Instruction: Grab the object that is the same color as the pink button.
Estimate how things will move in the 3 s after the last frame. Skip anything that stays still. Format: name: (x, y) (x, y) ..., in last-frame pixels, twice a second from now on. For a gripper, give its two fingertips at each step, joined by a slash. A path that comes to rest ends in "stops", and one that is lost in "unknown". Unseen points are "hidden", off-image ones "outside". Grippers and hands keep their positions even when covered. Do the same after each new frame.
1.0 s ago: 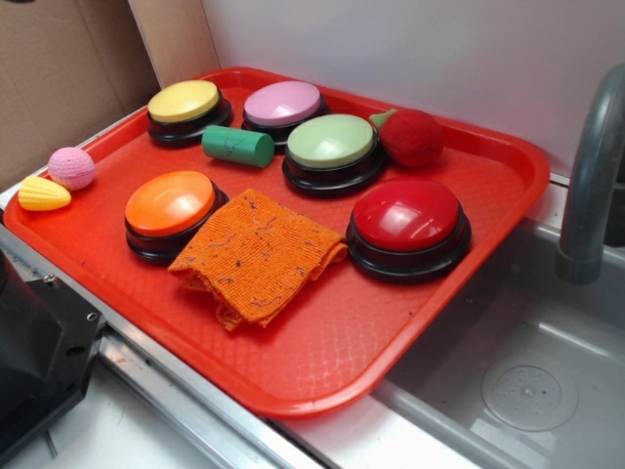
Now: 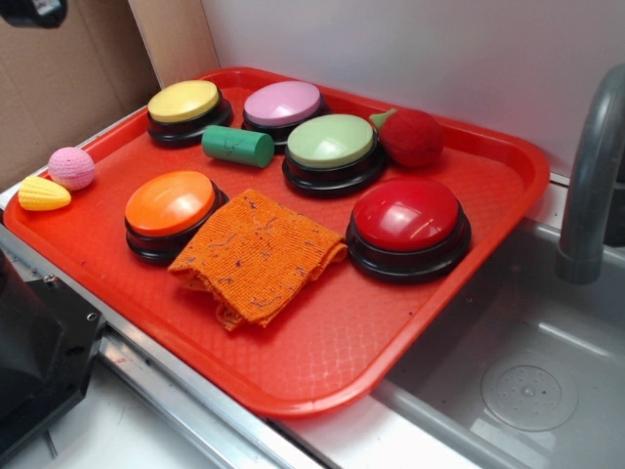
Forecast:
pink textured ball: (71, 168) (71, 168) (71, 168) (71, 168) (87, 134) (106, 91) (118, 65)
robot's right gripper: outside/(45, 29) outside/(64, 79) (14, 121)/(83, 122) (40, 168)/(103, 166) (56, 167)/(103, 166) (87, 102)/(126, 103) (129, 47)/(167, 50)

